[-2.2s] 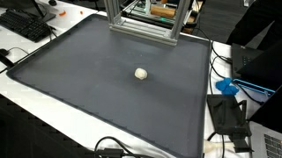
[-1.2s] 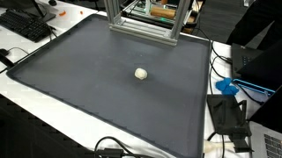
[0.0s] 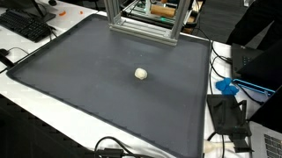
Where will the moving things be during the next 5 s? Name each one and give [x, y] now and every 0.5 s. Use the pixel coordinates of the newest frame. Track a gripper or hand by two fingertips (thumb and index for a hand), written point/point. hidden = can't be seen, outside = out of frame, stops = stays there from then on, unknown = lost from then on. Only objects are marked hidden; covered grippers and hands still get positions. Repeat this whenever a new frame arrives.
human hand: outside outside [53, 14]/[55, 19] [53, 15]/[55, 20] [53, 15]/[55, 20] [51, 11]/[54, 15] [49, 2]/[53, 5] outside outside outside outside

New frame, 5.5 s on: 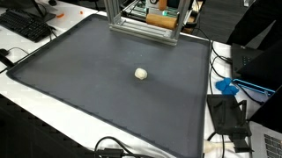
wooden dough roller: [162, 16] [161, 36] [160, 39] [159, 46] [152, 55] [143, 64] [140, 68] [141, 68] [141, 69] [146, 68] [150, 68]
black robot gripper: outside [156, 1]/[175, 6] [156, 5]/[175, 10] [155, 14]/[171, 21] [149, 26]/[163, 33] [142, 37]/[152, 46] [140, 42]/[148, 51] [141, 43]/[148, 52] [141, 44]/[148, 53] [145, 44]/[152, 53] [148, 45]/[156, 54]

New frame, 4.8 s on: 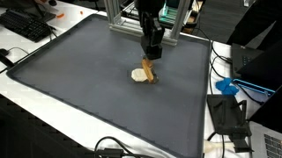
wooden dough roller: [149, 68] [151, 69] [149, 70] [141, 72] [133, 73] [128, 72] [130, 69] [135, 68] [138, 67] [140, 67] [139, 69]
black robot gripper: [148, 44]/[155, 54] [150, 46]/[157, 55] [148, 47]/[155, 56] [140, 48]/[147, 57] [134, 48]/[140, 58] [128, 46]/[137, 55] [126, 42]/[141, 50] [128, 42]/[147, 48] [131, 43]/[151, 47] [133, 44]/[152, 48] [133, 46]/[152, 50]

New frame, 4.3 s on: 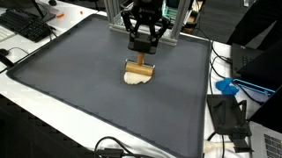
wooden dough roller: [140, 66] [139, 68] [139, 70] [139, 72] [138, 73] [138, 75] [138, 75] [138, 76] [139, 73] [140, 70] [140, 70]
black robot gripper: [133, 44]/[152, 47] [133, 45]/[152, 49] [133, 47]/[152, 51] [133, 47]/[152, 52] [133, 48]/[152, 53] [132, 48]/[152, 55] [132, 49]/[152, 55] [133, 49]/[152, 55] [134, 47]/[153, 53] [134, 45]/[153, 50] [134, 44]/[153, 50]

